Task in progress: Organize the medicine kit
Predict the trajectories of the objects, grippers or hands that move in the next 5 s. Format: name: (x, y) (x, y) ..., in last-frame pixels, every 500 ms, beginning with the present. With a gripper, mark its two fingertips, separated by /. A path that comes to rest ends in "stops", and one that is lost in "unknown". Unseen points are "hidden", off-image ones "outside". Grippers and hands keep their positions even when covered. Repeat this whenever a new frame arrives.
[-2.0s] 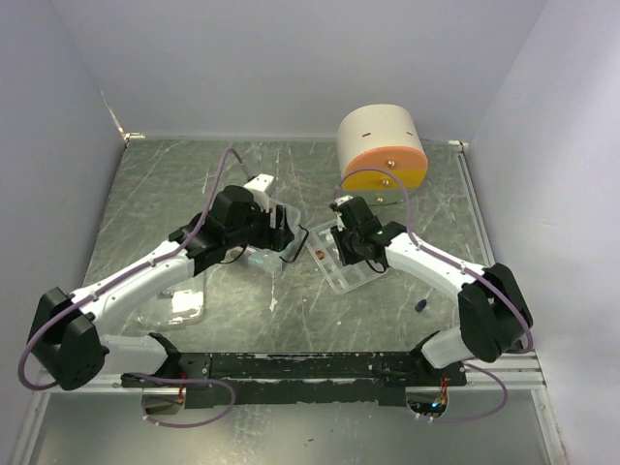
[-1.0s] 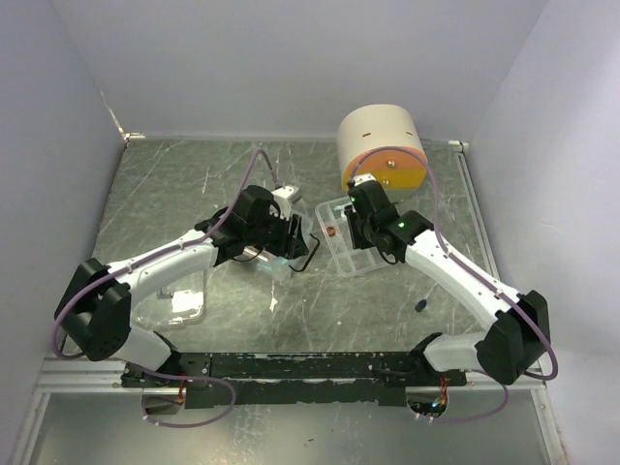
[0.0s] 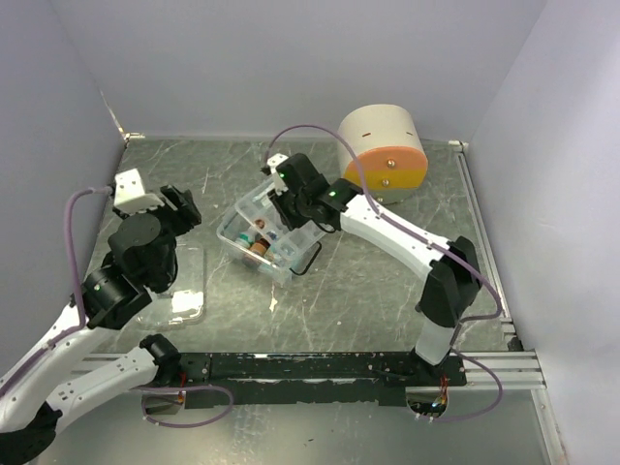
clear divided organizer tray: (280, 217) (272, 224) (265, 230) stops
robot's left gripper: (163, 198)/(190, 189) (151, 204)/(181, 193) (156, 204)/(187, 193) (158, 204)/(189, 194) (162, 204)/(196, 194) (170, 206)/(204, 195) (178, 241)/(201, 229) (194, 272)/(208, 264) (199, 276)/(207, 272) (204, 272)/(205, 271) (199, 267)/(202, 265)
robot's right gripper: (284, 221)/(291, 216) (270, 228)/(275, 222) (267, 232)/(271, 227) (266, 234)/(270, 229) (265, 234)/(273, 225) (278, 222)/(294, 212) (291, 228)/(308, 222) stops

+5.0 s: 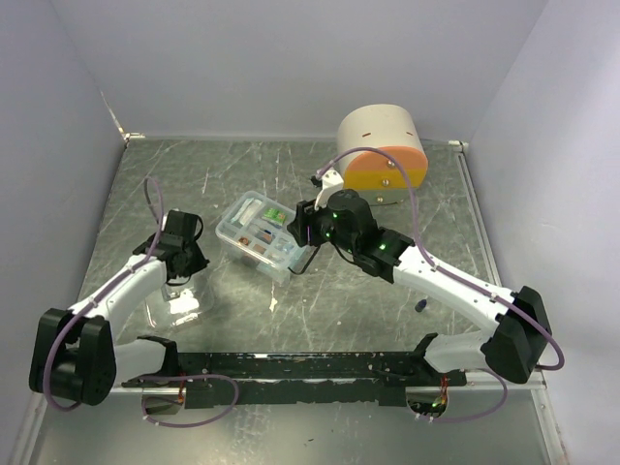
clear lid with black handle: (175, 289) (175, 290) (172, 273) (160, 215) (177, 183) (189, 175) (196, 174) (201, 177) (202, 176) (209, 173) (208, 158)
robot's left gripper: (199, 267)/(202, 266) (203, 275)/(208, 273) (194, 256)/(194, 256) (172, 195)/(172, 195) (202, 164)/(202, 164) (204, 158)/(204, 158) (205, 161)/(205, 161) (205, 175)/(217, 157) (201, 179)/(215, 163) (207, 166)/(209, 161) (206, 159)/(208, 155)
robot's right gripper: (289, 226)/(304, 220) (290, 231)/(305, 225) (290, 231)/(305, 225) (269, 241)/(289, 229) (236, 239)/(254, 221) (217, 217)/(238, 199) (226, 203)/(232, 198) (245, 196)/(251, 190) (257, 186)/(262, 182) (249, 206)/(264, 189) (266, 207)/(290, 188)

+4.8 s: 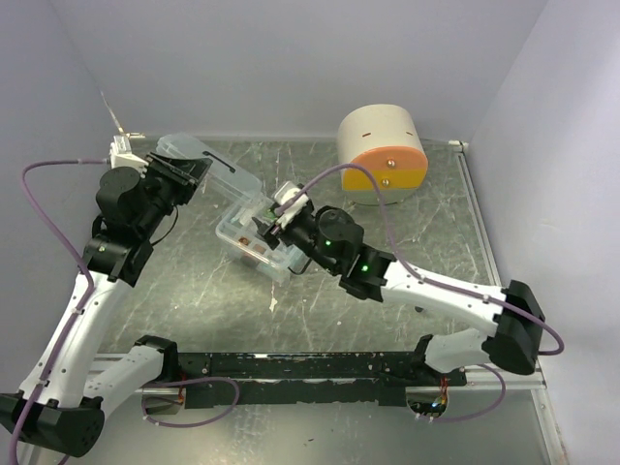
clear lid with black handle: (209, 170) (206, 141) (204, 120) (206, 116) (210, 118) (219, 125) (234, 139) (255, 155) (273, 165) (292, 175) (305, 186)
robot's left gripper: (207, 164)/(209, 159) (204, 148)/(206, 146) (195, 134)/(196, 134) (194, 132)/(194, 132) (198, 135)/(198, 136) (201, 151)/(206, 150) (189, 168)/(205, 161) (163, 181)/(184, 169) (201, 197)/(227, 187) (219, 221)/(242, 211) (230, 232)/(249, 225)
robot's right gripper: (253, 217)/(274, 194) (292, 173)/(313, 171) (279, 150)/(280, 156) (274, 139)/(265, 145) (268, 137)/(261, 142) (267, 140)/(264, 142) (279, 137)/(278, 138) (287, 151)/(287, 153) (316, 164)/(317, 166) (325, 174)/(327, 175) (323, 182)/(325, 183)

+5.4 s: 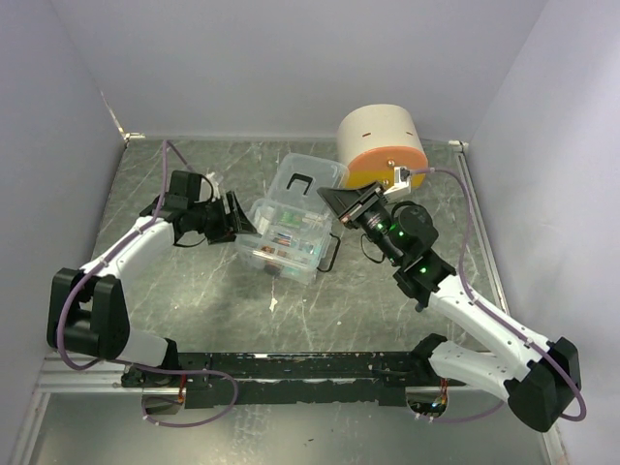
clear lid with black handle: (302, 196) (295, 207) (288, 217) (282, 228) stops
robot's left gripper: (238, 238)/(255, 231) (193, 220)/(217, 209) (205, 223)/(226, 213) (228, 227)/(242, 217) (232, 230)/(244, 222) stops
robot's right gripper: (320, 189)/(322, 190) (298, 197)/(299, 199) (299, 210)/(300, 212) (310, 219)/(311, 223) (310, 224)/(315, 233) (316, 227)/(326, 237) (324, 231)/(335, 239) (323, 230)/(333, 236) (324, 227)/(331, 231) (321, 228)/(336, 235) (318, 239)/(331, 245)

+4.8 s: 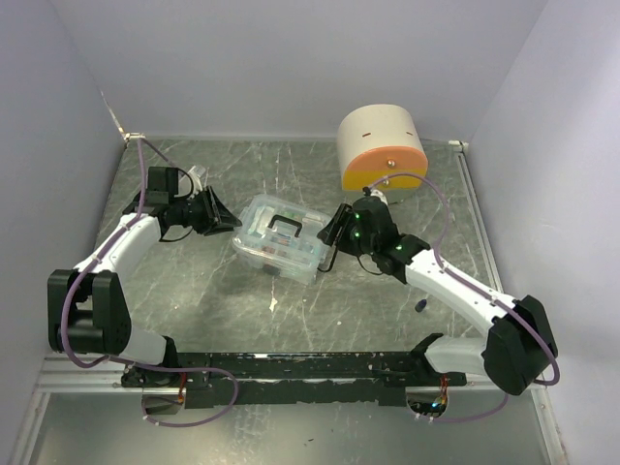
robot's left gripper: (235, 227)/(240, 223) (236, 227)/(241, 223) (234, 224)/(240, 221) (234, 224)/(241, 220) (233, 229)/(244, 224) (236, 228)/(242, 225) (241, 230)/(245, 228) (232, 221)/(252, 215) (233, 217)/(257, 211) (237, 224)/(258, 218) (241, 223)/(256, 219)
robot's right gripper: (320, 235)/(335, 241) (316, 239)/(331, 246) (320, 236)/(329, 242) (321, 230)/(330, 235) (324, 237)/(337, 244) (324, 237)/(331, 241) (329, 231)/(335, 234) (333, 225)/(351, 233) (330, 228)/(351, 241) (329, 233)/(348, 248) (327, 232)/(339, 245)

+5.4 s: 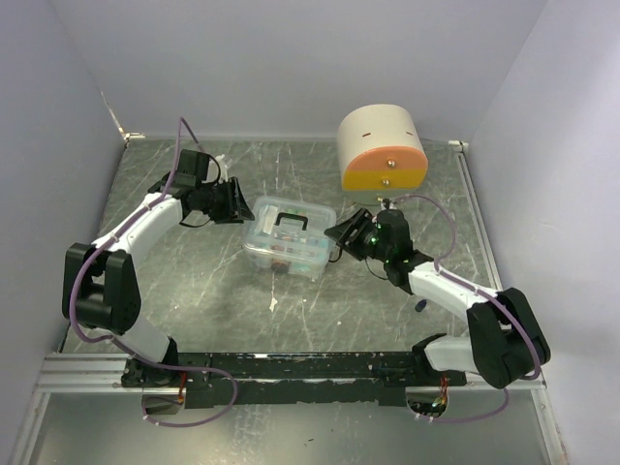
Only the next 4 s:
clear plastic medicine box: (290, 239) (290, 239) (290, 239) (290, 239) (290, 239) (304, 245) (309, 247) stops
clear divided organizer tray: (290, 232) (290, 232) (290, 232) (290, 232) (290, 232) (305, 238) (310, 240) stops
clear lid with black handle: (290, 230) (290, 230) (290, 230) (290, 230) (290, 230) (305, 235) (310, 237) stops
robot's left gripper: (243, 221)/(254, 218) (243, 221)/(254, 218) (244, 221)/(255, 218) (245, 221)/(255, 218) (247, 221)/(256, 218) (259, 229)/(268, 226) (258, 233)/(276, 228) (228, 228)/(253, 219) (244, 231)/(262, 220)
robot's right gripper: (327, 232)/(337, 241) (327, 231)/(337, 238) (329, 230)/(341, 237) (330, 230)/(338, 235) (330, 230)/(338, 234) (325, 225)/(344, 230) (302, 223)/(333, 221) (291, 231)/(322, 223) (288, 231)/(319, 224)

